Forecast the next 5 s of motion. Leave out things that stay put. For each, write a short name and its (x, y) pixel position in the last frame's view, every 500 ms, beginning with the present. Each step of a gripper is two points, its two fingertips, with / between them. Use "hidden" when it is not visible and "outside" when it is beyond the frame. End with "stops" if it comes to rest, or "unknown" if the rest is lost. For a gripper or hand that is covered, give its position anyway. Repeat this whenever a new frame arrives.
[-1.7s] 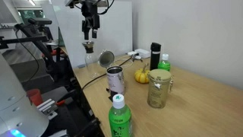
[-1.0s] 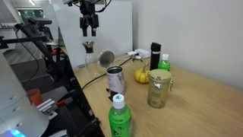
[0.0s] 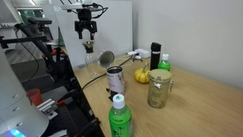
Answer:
gripper: (92, 40)/(82, 39) (93, 39)/(82, 39) (90, 39)/(79, 38) (91, 40)/(81, 40) (92, 41)/(81, 40) (91, 41)/(81, 40) (90, 41)/(82, 41) (90, 42)/(83, 41) (89, 42)/(84, 42) (89, 44)/(85, 44) (89, 45)/(87, 45)

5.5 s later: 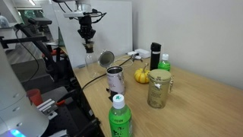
small round metal carafe lid: (88, 43) (89, 42) (92, 38) (94, 33) (91, 36) (86, 46) (80, 56) (80, 56) (81, 58) (83, 60) (83, 65)
gripper: (89, 45)/(88, 45) (90, 43)/(89, 43) (91, 37)/(91, 37) (95, 30)/(94, 30) (91, 34)/(91, 34) (85, 44)/(85, 44) (80, 54)/(80, 54) (80, 54)/(80, 54) (80, 57)/(80, 57) (83, 56)/(83, 56) (82, 64)/(82, 63)

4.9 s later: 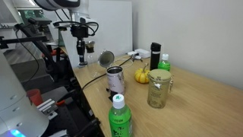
small round metal carafe lid: (83, 64) (84, 69) (84, 74) (84, 78) (85, 81) (88, 87) (90, 88) stops
hinged lid of pink tin: (106, 59) (106, 59) (106, 59) (106, 59) (106, 59) (108, 60) (112, 64) (114, 67) stops
gripper: (83, 61)/(83, 61) (82, 70)/(82, 70) (84, 76)/(83, 76) (84, 76)/(83, 76) (85, 80)/(84, 80) (87, 85)/(87, 85) (89, 86)/(89, 86) (91, 85)/(90, 84) (94, 83)/(90, 79) (94, 77)/(89, 73) (94, 68)/(90, 64)

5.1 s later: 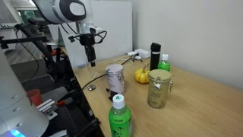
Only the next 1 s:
gripper: (94, 66)/(90, 62) (95, 58)/(94, 55) (93, 53)/(95, 50)

